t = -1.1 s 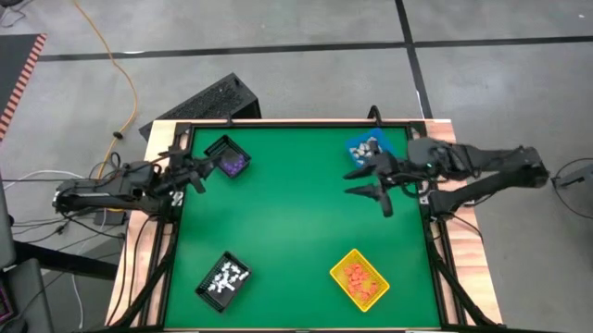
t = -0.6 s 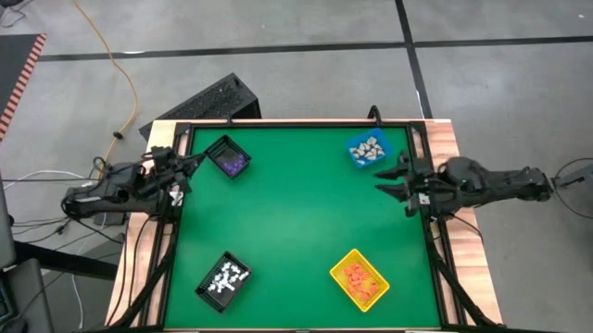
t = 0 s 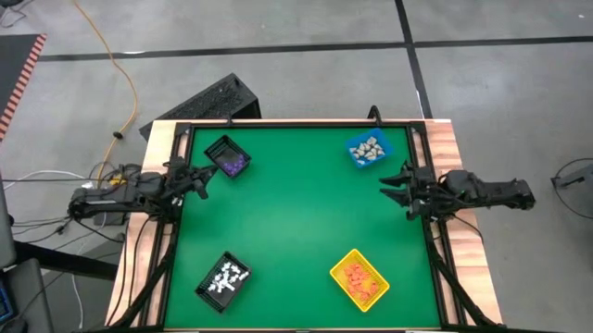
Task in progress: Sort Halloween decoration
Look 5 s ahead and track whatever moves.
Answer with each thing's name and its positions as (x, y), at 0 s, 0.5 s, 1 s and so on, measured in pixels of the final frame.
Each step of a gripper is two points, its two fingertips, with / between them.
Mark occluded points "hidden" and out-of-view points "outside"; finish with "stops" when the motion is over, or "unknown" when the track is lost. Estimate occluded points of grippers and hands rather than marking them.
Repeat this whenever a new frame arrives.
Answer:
robot's right gripper: (376, 189)/(376, 180) (370, 198)/(369, 189) stops

